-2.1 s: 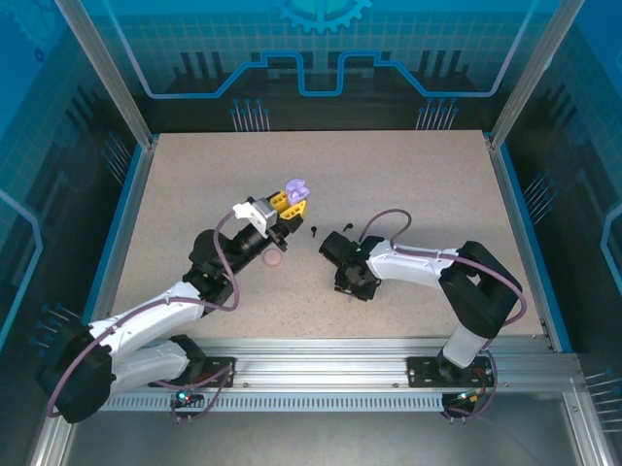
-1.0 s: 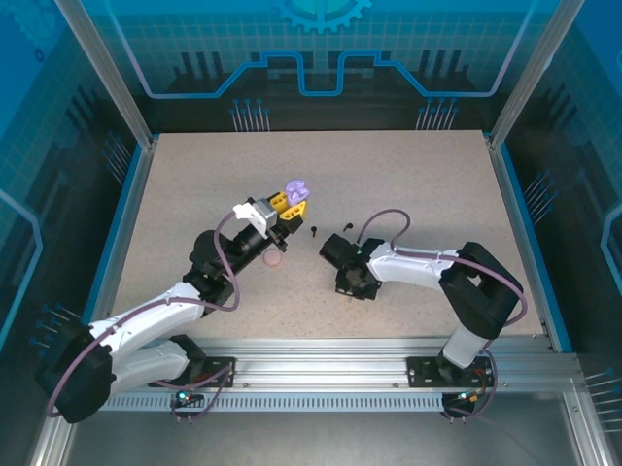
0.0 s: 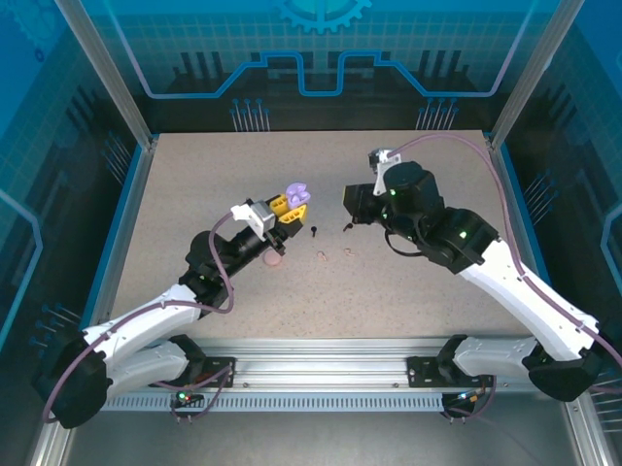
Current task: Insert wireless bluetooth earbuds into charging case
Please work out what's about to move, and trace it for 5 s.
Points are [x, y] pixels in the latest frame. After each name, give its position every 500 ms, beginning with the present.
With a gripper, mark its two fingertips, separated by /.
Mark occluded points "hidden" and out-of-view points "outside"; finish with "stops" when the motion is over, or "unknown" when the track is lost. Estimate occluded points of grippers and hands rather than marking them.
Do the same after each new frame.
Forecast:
purple charging case: [297, 195] [298, 193] [299, 192] [301, 191] [302, 192] [304, 192] [305, 191] [310, 197] [314, 201] stops
purple earbud: hidden hidden hidden hidden hidden hidden [311, 192] [317, 198] [321, 201] hidden hidden
robot's left gripper: [298, 197]/[304, 203] [303, 194]/[308, 200] [304, 194]/[309, 200] [304, 192]/[309, 198] [305, 194]/[311, 200] [306, 194]/[311, 200] [306, 194]/[311, 199] [311, 199]/[315, 205] [315, 202]/[319, 208] stops
robot's right gripper: [349, 184]/[354, 185] [329, 164]/[333, 164] [315, 166]/[319, 165] [310, 171]/[314, 171] [312, 175]/[315, 174] [309, 180]/[317, 179] [322, 166]/[343, 165] [322, 143]/[328, 144] [302, 168]/[304, 168] [315, 184]/[317, 184] [330, 177]/[345, 178]

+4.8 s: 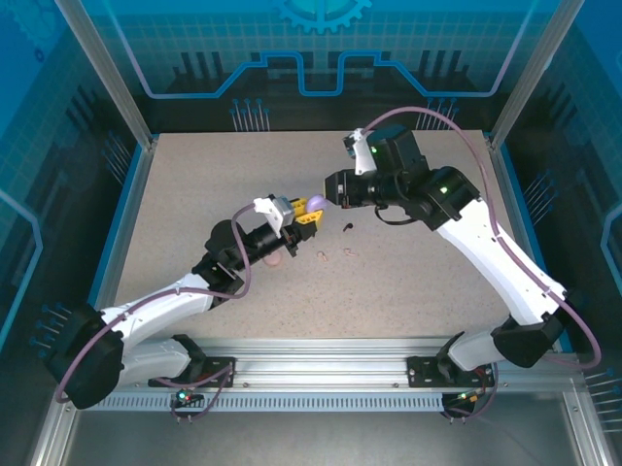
purple charging case: [316, 205] hidden hidden hidden hidden [397, 207] [407, 219] hidden hidden hidden hidden
robot's left gripper: [316, 203]/[320, 209] [320, 203]/[324, 209] [323, 202]/[328, 207] [321, 197]/[329, 205] [305, 194]/[331, 219] [278, 203]/[307, 226] [274, 212]/[302, 234] [269, 211]/[299, 231] [253, 207]/[288, 220] [208, 207]/[239, 196] [191, 216]/[217, 197]
robot's right gripper: [327, 182]/[334, 182] [325, 189]/[351, 193] [309, 189]/[335, 195] [314, 190]/[329, 194] [365, 177]/[378, 184] [395, 209]/[408, 215] [402, 219]/[418, 223] [399, 196]/[423, 203] [338, 230]/[363, 232] [282, 247]/[309, 246] [262, 252]/[288, 248]

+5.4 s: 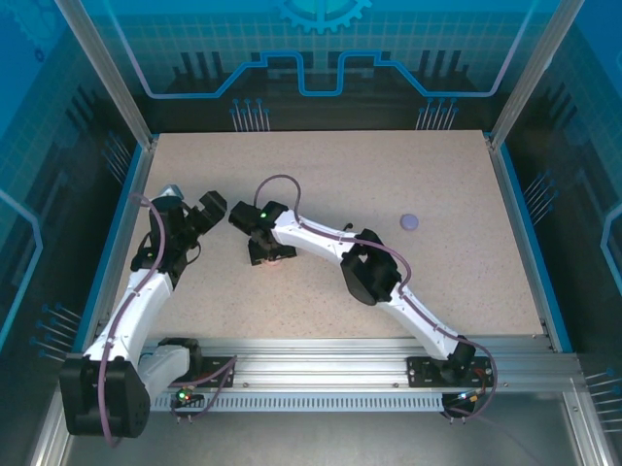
pink charging case: [273, 257] [273, 257] [273, 257] [275, 248] [305, 230] [335, 213] [334, 209] [331, 209] [331, 209] hidden hidden
robot's left gripper: [192, 219]/[217, 199] [198, 224]/[221, 204] [203, 229]/[222, 206] [208, 229]/[227, 208] [228, 240]/[247, 225] [265, 235]/[286, 230] [295, 229]/[317, 233] [309, 214]/[322, 214] [317, 206]/[326, 207] [323, 209]/[332, 210] [326, 207]/[333, 208]
robot's right gripper: [261, 254]/[284, 251] [263, 254]/[284, 251] [266, 253]/[280, 251] [266, 246]/[280, 244] [296, 222]/[311, 223] [334, 201]/[348, 208] [331, 199]/[340, 211] [331, 194]/[339, 208] stops

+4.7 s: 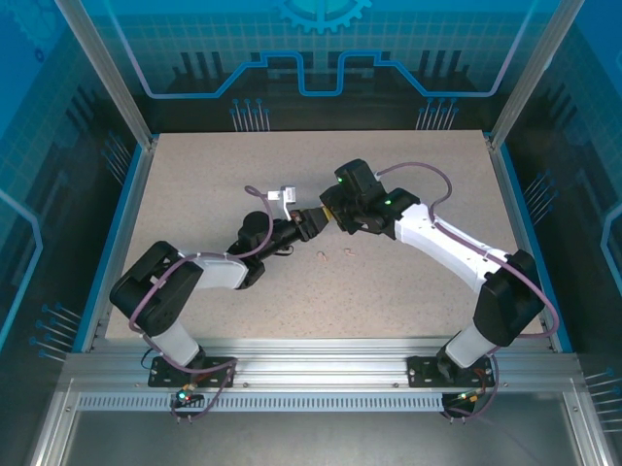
pink charging case: hidden hidden hidden [328, 213] [323, 211] [324, 223] stops
robot's left gripper: [324, 208]/[332, 209] [328, 207]/[333, 207] [330, 207]/[333, 207] [329, 209]/[332, 209] [320, 210]/[323, 210] [321, 222]/[324, 223] stops
robot's right gripper: [328, 196]/[336, 209] [329, 196]/[336, 209] [330, 196]/[337, 209] [342, 181]/[356, 206] [357, 199]/[379, 209] [334, 223]/[352, 222] [329, 221]/[345, 220] [341, 221]/[357, 222] [338, 221]/[348, 220] [332, 219]/[341, 219] [331, 216]/[336, 216]

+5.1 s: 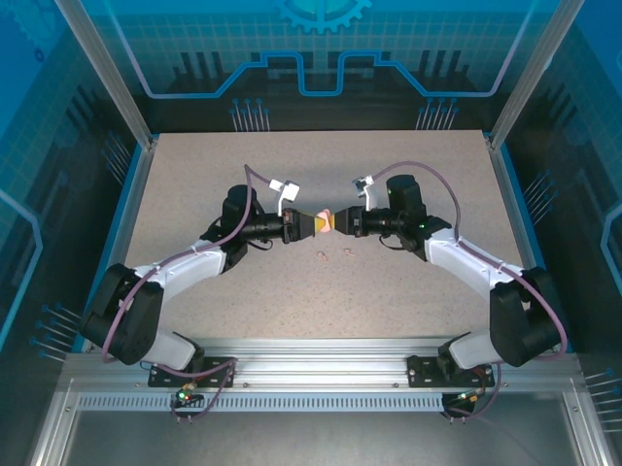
pink charging case: [324, 221] [324, 221] [324, 221] [324, 220] [324, 219] [330, 216] [336, 214] stops
robot's left gripper: [323, 220]/[325, 221] [323, 220]/[325, 221] [323, 221]/[325, 222] [323, 220]/[325, 221] [322, 218]/[325, 220] [316, 212]/[331, 221] [319, 212]/[333, 221] [326, 214]/[334, 220] [329, 219]/[336, 223] [334, 219]/[339, 222] [336, 221]/[339, 223]
robot's right gripper: [331, 216]/[336, 216] [330, 216]/[336, 216] [333, 222]/[338, 222] [330, 217]/[335, 217] [330, 217]/[330, 217] [338, 205]/[338, 205] [349, 208]/[349, 208] stops

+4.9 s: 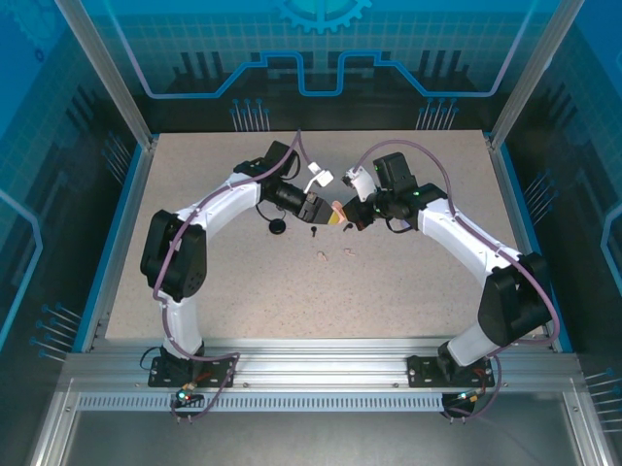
pink charging case: [337, 214] [330, 213] [324, 212] [317, 211] [293, 198] [269, 184] [268, 182] [280, 188] [296, 198] [312, 207] [314, 208]
robot's left gripper: [335, 221]/[338, 223] [337, 221]/[339, 223] [335, 223]/[337, 225] [316, 217]/[319, 219] [284, 192]/[288, 196] [271, 188]/[277, 192] [271, 185]/[276, 189] [283, 192]/[288, 196] [306, 210]/[309, 215] [315, 212]/[317, 216] [316, 214]/[319, 218]
robot's right gripper: [346, 207]/[346, 207] [346, 207]/[347, 206] [347, 202]/[360, 196] [357, 193]/[375, 191] [330, 234]/[348, 232] [314, 236]/[331, 233] [318, 236]/[334, 233] [327, 186]/[342, 182] [326, 192]/[335, 185] [321, 196]/[328, 190] [321, 197]/[325, 194]

